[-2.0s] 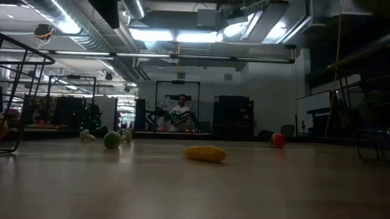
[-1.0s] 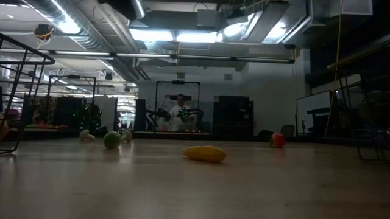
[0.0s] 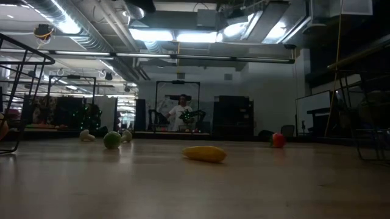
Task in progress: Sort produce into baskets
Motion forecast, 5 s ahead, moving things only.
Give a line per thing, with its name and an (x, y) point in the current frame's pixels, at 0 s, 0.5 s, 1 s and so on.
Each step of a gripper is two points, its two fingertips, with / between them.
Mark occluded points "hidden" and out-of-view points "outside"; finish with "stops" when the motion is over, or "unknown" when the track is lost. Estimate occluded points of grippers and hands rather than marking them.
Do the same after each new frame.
toy broccoli with pale stem: (112, 140) (112, 140) (112, 140) (112, 140) (112, 140) (112, 140) (111, 140) (168, 85) (226, 31) hidden hidden
robot's left gripper: (153, 11)/outside (156, 43)/(161, 27) (137, 81)/(146, 81) (122, 102)/(133, 107) (103, 136)/(112, 144) (108, 140)/(116, 147) (111, 142)/(114, 145) (127, 142)/(131, 142) (223, 68)/(230, 53) outside outside

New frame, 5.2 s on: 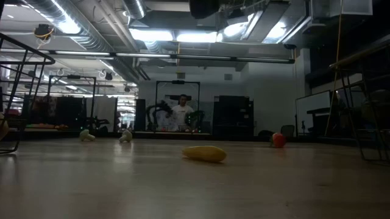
toy broccoli with pale stem: (126, 136) (126, 136) (126, 136) (126, 136) (126, 136) (126, 136) (126, 136) (126, 136) (123, 136) (117, 136) (111, 136)
robot's left gripper: outside outside outside outside (249, 9)/outside (245, 21)/outside (222, 86)/(231, 69) (162, 126)/(169, 122) (136, 127)/(143, 129) (125, 131)/(136, 133) (112, 142)/(122, 145)
robot's right gripper: outside outside outside outside outside outside outside outside outside/(371, 18) outside/(348, 28) outside/(343, 27)

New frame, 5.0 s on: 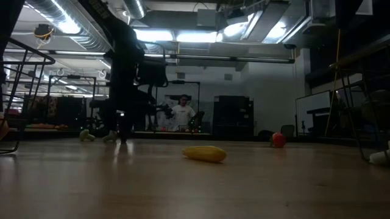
robot's left gripper: (112, 142)/(122, 145) (112, 144)/(120, 146) (112, 145)/(118, 146) (114, 145)/(118, 146) (110, 144)/(118, 146) (107, 142)/(115, 143) (107, 136)/(114, 136) (102, 135)/(110, 136) stops

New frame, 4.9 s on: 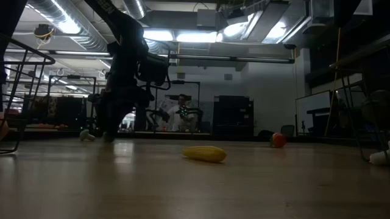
toy broccoli with pale stem: (108, 136) (112, 133) hidden hidden hidden hidden hidden hidden (282, 143) (279, 145) (278, 144)
robot's left gripper: (104, 135)/(110, 136) (106, 135)/(109, 136) (143, 114)/(146, 112) (239, 34)/(239, 27) outside outside outside outside outside (228, 43)/(225, 18) (180, 68)/(176, 54)
robot's right gripper: outside/(341, 25) outside/(341, 25) (353, 15)/(311, 18) (294, 4)/outside outside outside outside outside outside (281, 33)/(269, 33) (270, 66)/(262, 68)

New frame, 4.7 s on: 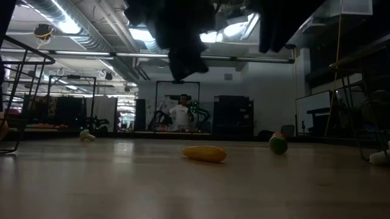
toy broccoli with pale stem: (278, 145) (278, 144) (277, 144) (276, 144) (278, 145) (281, 145) (274, 117) (263, 78) hidden hidden hidden
robot's left gripper: (207, 68)/(203, 49) (157, 70)/(152, 59) (122, 76)/(118, 66) (122, 82)/(118, 72) (122, 82)/(118, 72) (123, 83)/(119, 74) (123, 83)/(119, 74) (123, 83)/(119, 74) (123, 83)/(119, 74) (120, 87)/(118, 79) (124, 90)/(124, 85)
robot's right gripper: (272, 49)/(262, 51) (267, 70)/(259, 72) (272, 115)/(265, 113) (278, 141)/(269, 138) (282, 154)/(274, 150) (280, 154)/(271, 150) (276, 146)/(271, 143) (269, 63)/(263, 66) outside outside outside

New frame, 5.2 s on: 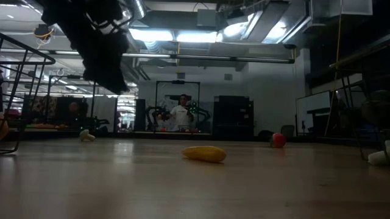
toy broccoli with pale stem: (87, 136) (87, 136) (87, 136) (91, 135) (94, 135) (98, 135) (100, 135) (109, 129) (149, 103) (187, 71) (196, 34)
robot's left gripper: (122, 95)/(127, 91) (84, 110)/(93, 110) (80, 123)/(90, 124) (83, 131)/(92, 132) (94, 131)/(104, 132) (95, 135)/(106, 136) (97, 135)/(104, 136) (102, 136)/(108, 136) (146, 121)/(151, 117) (184, 77)/(187, 68) (194, 37)/(195, 25)
robot's right gripper: outside outside/(348, 11) (374, 13)/(332, 18) (373, 13)/(332, 18) (373, 12)/(331, 17) (373, 11)/(331, 17) (373, 11)/(331, 17) (373, 11)/(331, 17) (357, 8)/(321, 13) outside (239, 18)/(234, 17)

